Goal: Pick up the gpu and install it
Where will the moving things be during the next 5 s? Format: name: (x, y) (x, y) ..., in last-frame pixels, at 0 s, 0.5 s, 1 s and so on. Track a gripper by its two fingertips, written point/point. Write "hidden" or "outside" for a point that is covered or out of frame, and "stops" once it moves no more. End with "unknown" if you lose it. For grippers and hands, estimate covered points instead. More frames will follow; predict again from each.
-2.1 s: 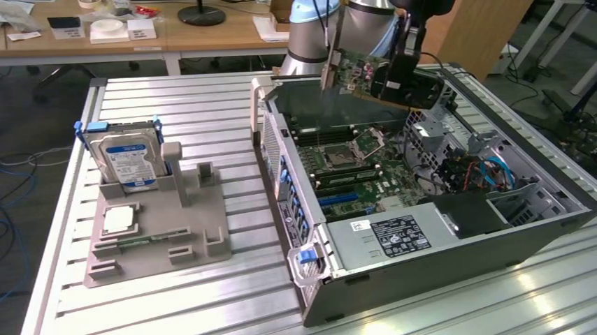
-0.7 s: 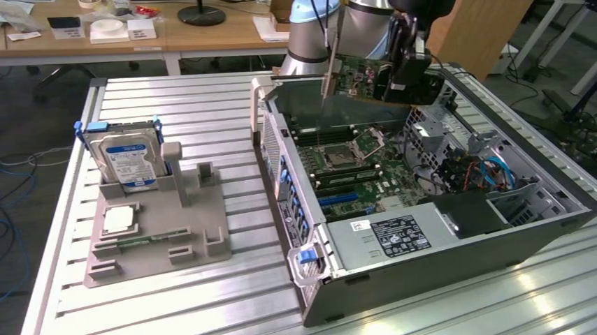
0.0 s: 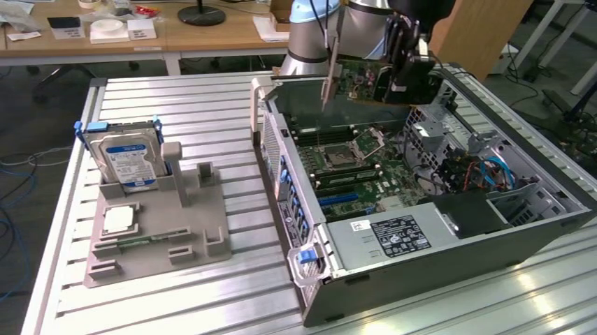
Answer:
graphics card: (384, 83) (383, 85) (382, 89) (381, 92) (380, 96) (379, 99) (378, 103) (375, 107) (373, 112) (369, 118) (367, 123)
gripper: (386, 94)/(389, 101) (385, 95)/(389, 103) (384, 100)/(388, 107) (383, 103)/(387, 110) (384, 106)/(388, 113) (383, 109)/(388, 116) (381, 111)/(386, 119) (380, 114)/(385, 121) (373, 119)/(378, 126) (372, 124)/(377, 131) (369, 127)/(374, 135)

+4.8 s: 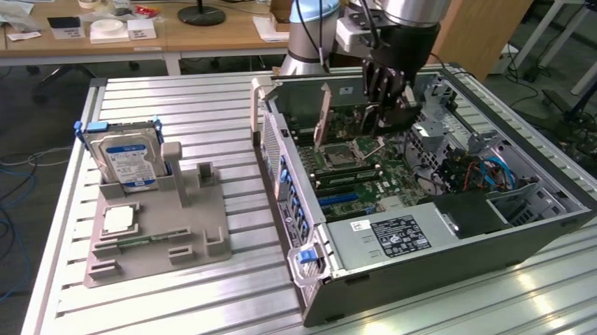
graphics card: (368, 122) (366, 125) (364, 129) (362, 133) (361, 138) (359, 142) (357, 146) (357, 148) (357, 150) stops
gripper: (371, 126)/(376, 134) (369, 129)/(374, 137) (368, 134)/(372, 141) (366, 138)/(370, 145) (363, 142)/(368, 150) (361, 147)/(366, 154) (360, 151)/(364, 159) (358, 156)/(362, 163) stops

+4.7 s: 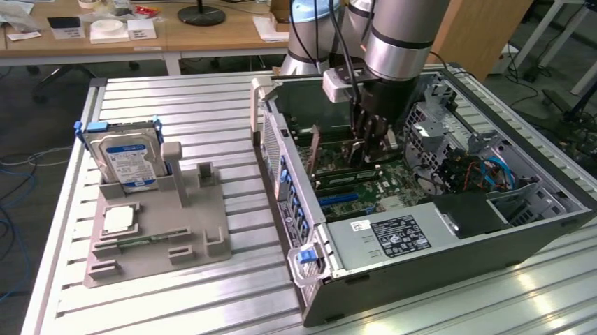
graphics card: (357, 153) (357, 155) (356, 158) (354, 161) (353, 164) (352, 166) (351, 168) (349, 172) (346, 175) (344, 178) (343, 181)
gripper: (358, 159)/(362, 167) (358, 160)/(362, 168) (358, 163)/(362, 171) (357, 167)/(361, 175) (356, 171)/(360, 178) (356, 172)/(360, 180) (355, 174)/(359, 182) (354, 177)/(358, 185) (352, 180)/(355, 187) (349, 182)/(353, 190) (347, 184)/(351, 192)

